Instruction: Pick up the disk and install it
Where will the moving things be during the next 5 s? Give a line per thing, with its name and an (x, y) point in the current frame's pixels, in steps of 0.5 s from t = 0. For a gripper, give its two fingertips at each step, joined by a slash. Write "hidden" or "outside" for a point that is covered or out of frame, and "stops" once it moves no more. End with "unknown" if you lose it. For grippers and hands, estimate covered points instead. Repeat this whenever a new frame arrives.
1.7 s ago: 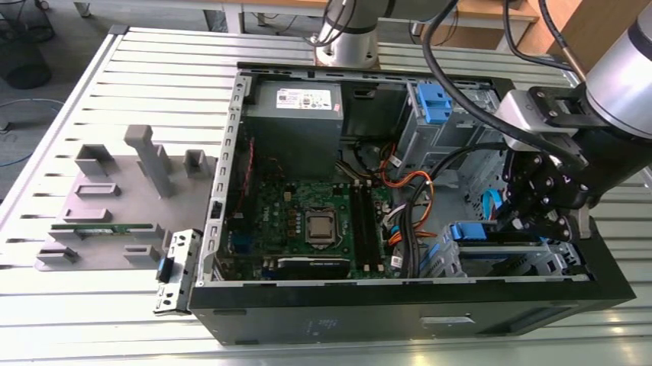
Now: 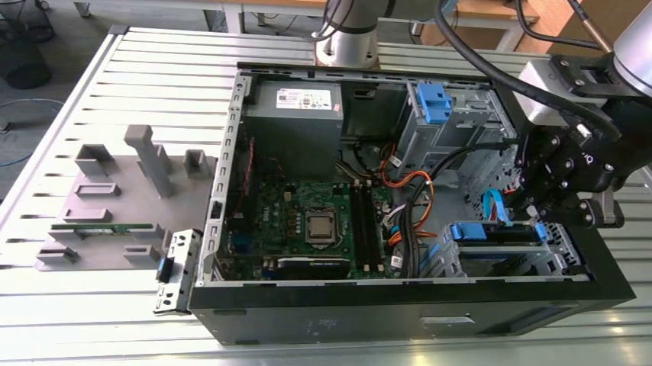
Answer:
gripper: (513, 206)/(518, 216) (516, 206)/(520, 216) (517, 205)/(521, 215) (518, 204)/(522, 214) (518, 203)/(523, 214) (518, 202)/(522, 212) (517, 198)/(522, 208) (518, 194)/(522, 205) (522, 194)/(526, 204) (526, 194)/(530, 204) (527, 194)/(531, 204)

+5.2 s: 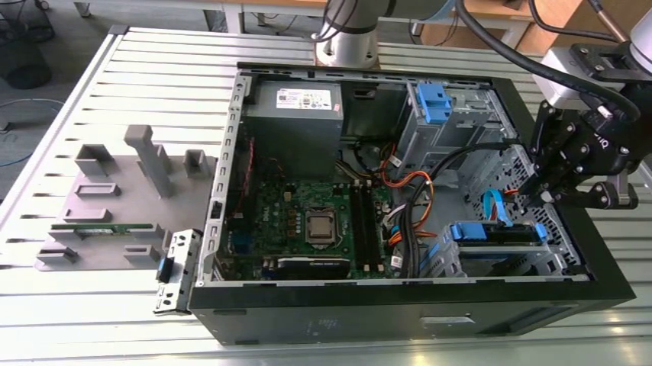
gripper: (527, 193)/(531, 203) (527, 192)/(531, 203) (525, 187)/(534, 207) (528, 188)/(537, 208) (530, 189)/(539, 208) (533, 190)/(542, 210) (535, 193)/(544, 213) (534, 195)/(544, 214) (533, 194)/(543, 214) (533, 194)/(543, 214) (536, 201)/(540, 208)

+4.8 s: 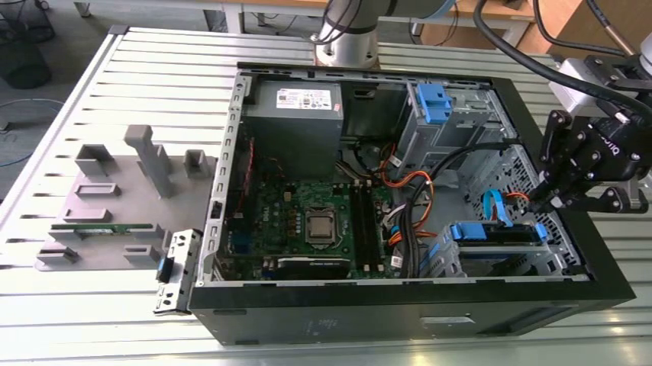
black SATA power connector: (528, 207) (528, 207) (525, 208) (520, 208) (518, 210) (519, 212) (520, 215) (520, 218) (520, 221) stops
gripper: (535, 198)/(542, 211) (537, 202)/(540, 207) (537, 202)/(539, 207) (530, 202)/(533, 207) (528, 203)/(530, 208) (529, 206)/(531, 211) (529, 210)/(531, 215) (530, 214)/(532, 219) (530, 217)/(533, 222) stops

